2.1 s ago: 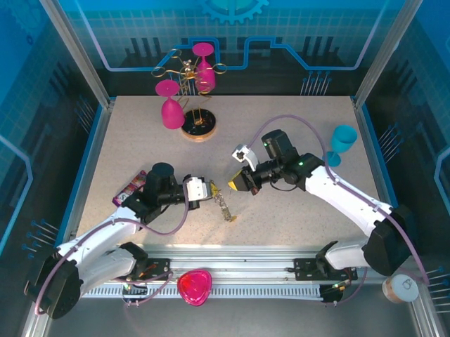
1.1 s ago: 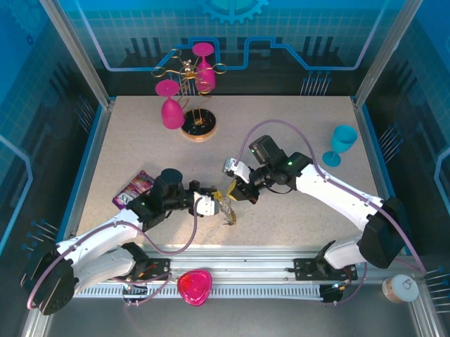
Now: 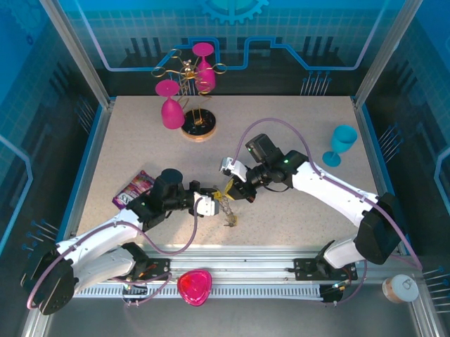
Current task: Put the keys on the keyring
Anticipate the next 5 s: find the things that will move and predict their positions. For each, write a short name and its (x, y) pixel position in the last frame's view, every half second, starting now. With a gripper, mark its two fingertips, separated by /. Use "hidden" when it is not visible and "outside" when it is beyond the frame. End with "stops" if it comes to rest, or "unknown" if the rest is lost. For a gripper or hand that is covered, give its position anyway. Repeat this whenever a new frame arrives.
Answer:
large metal keyring with keys: (226, 208) (225, 207) (227, 207) (228, 205) (228, 204) (228, 203) (228, 202) stops
robot's left gripper: (222, 196)/(222, 196) (221, 195)/(221, 195) (224, 196)/(224, 196) (224, 192)/(224, 192) (224, 193)/(224, 193) (224, 192)/(224, 192) (225, 190)/(225, 191) (223, 184)/(223, 185) stops
robot's right gripper: (226, 195)/(226, 194) (226, 195)/(226, 195) (227, 192)/(227, 192) (229, 193)/(229, 193) (228, 192)/(228, 192) (229, 190)/(229, 189) (227, 187)/(229, 182) (244, 184)/(248, 174) (235, 187)/(237, 177) (232, 188)/(233, 182) (232, 187)/(232, 186)

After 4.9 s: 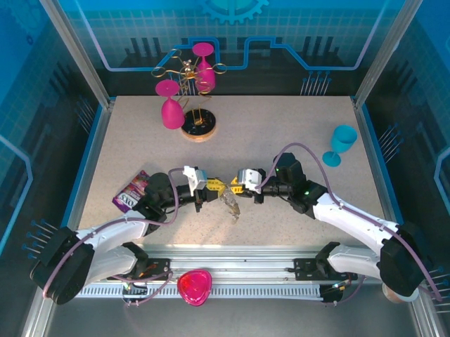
robot's left gripper: (225, 186)/(225, 186) (225, 186)/(225, 186) (224, 185)/(224, 185) (226, 188)/(226, 188) (226, 188)/(226, 188) (223, 179)/(226, 188) (222, 177)/(225, 186) (226, 182)/(228, 188) (228, 185)/(228, 186) stops

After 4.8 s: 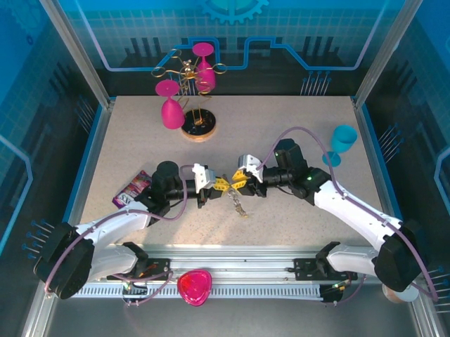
robot's right gripper: (233, 186)/(234, 180) (232, 186)/(232, 185) (233, 186)/(233, 185) (232, 186)/(232, 186) (233, 190)/(234, 183) (237, 191)/(238, 182) (235, 190)/(235, 189) (234, 191)/(234, 191) (235, 192)/(236, 184) (232, 187)/(232, 187) (235, 186)/(235, 186)

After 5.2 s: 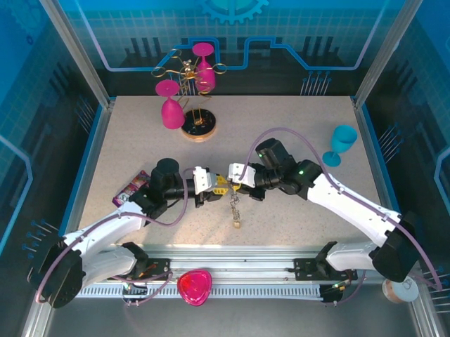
robot's right gripper: (235, 187)/(235, 186) (232, 188)/(232, 188) (240, 189)/(241, 179) (235, 191)/(235, 185) (235, 188)/(235, 188) (233, 188)/(233, 188) (236, 189)/(237, 183) (238, 192)/(238, 184) (237, 189)/(237, 189) (235, 191)/(235, 190) (233, 195)/(234, 186)

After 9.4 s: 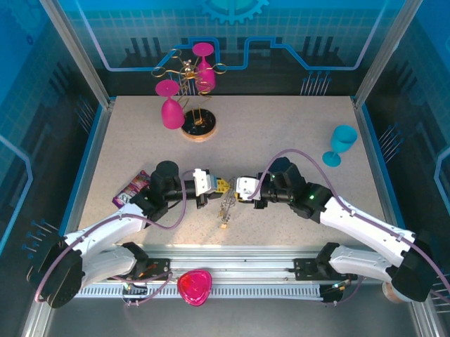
robot's right gripper: (236, 193)/(237, 184) (237, 189)/(237, 181) (236, 186)/(236, 186) (234, 188)/(234, 187) (236, 187)/(238, 181) (233, 188)/(234, 183) (232, 183)/(232, 182) (234, 180)/(234, 180) (234, 185)/(234, 185) stops

